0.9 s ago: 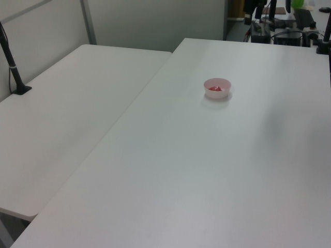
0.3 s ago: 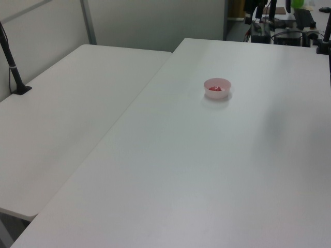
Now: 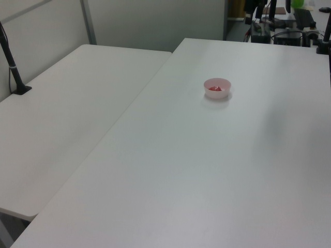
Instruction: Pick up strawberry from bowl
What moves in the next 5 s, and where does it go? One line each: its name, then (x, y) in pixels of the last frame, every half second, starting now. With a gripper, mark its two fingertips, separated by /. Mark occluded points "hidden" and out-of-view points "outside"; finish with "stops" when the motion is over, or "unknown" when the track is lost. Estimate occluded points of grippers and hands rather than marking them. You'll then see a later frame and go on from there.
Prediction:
red strawberry: (216, 91) (216, 91) (216, 91) (216, 91) (216, 91) (216, 90) (215, 91) (215, 90) (216, 88) (217, 81) (222, 77)
gripper: (258, 19)/(249, 24) (257, 19)/(250, 25) (255, 28)/(252, 36) (233, 49)/(229, 59) (224, 68)/(220, 78) (216, 82)/(209, 92) (217, 82)/(211, 91) (221, 86)/(214, 95) (220, 87)/(215, 92) (219, 80)/(214, 84) (223, 74)/(219, 78)

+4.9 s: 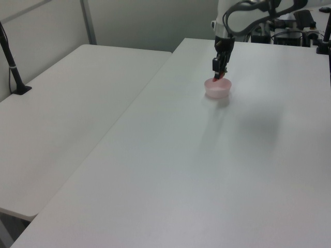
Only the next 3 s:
red strawberry: (219, 76) (239, 81) (257, 79) (261, 77) (258, 81) stops
gripper: (222, 75)/(217, 79) (240, 73)/(237, 77) (261, 82)/(260, 87) (264, 71)/(263, 75) (257, 80)/(256, 86) (257, 62)/(255, 71) (256, 38)/(248, 45)

